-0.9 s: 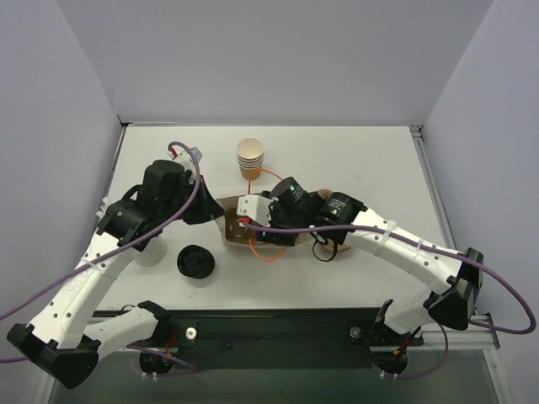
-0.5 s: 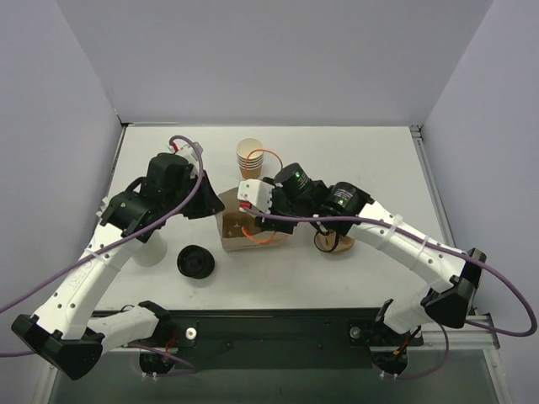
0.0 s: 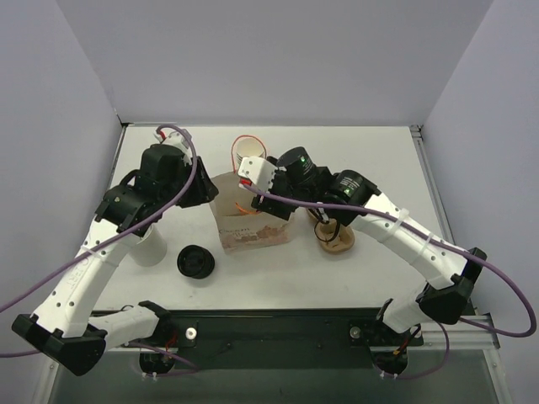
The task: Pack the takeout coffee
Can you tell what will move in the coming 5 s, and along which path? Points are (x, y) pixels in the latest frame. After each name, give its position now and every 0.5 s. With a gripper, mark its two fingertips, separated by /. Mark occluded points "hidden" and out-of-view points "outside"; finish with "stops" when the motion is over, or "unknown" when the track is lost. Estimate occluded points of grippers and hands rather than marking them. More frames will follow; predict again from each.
white wrapped straw: hidden hidden hidden hidden hidden hidden (135, 218) (137, 184) (193, 152) (225, 190) hidden
robot's left gripper: (203, 193)/(217, 191) (187, 189)/(209, 184) (141, 214)/(165, 205) (133, 216)/(150, 210) (142, 214)/(154, 210) (140, 209)/(140, 209) (118, 207)/(118, 207) (116, 167)/(116, 167) (162, 136)/(162, 136) (203, 169)/(204, 168) (189, 160)/(212, 156)
robot's right gripper: (269, 204)/(276, 185) (274, 189)/(300, 165) (316, 216)/(348, 205) (315, 225)/(347, 212) (309, 225)/(340, 211) (310, 225)/(341, 209) (308, 219)/(339, 201) (310, 217)/(341, 200) (312, 211)/(345, 194) (316, 211)/(349, 195) (313, 205)/(347, 198)

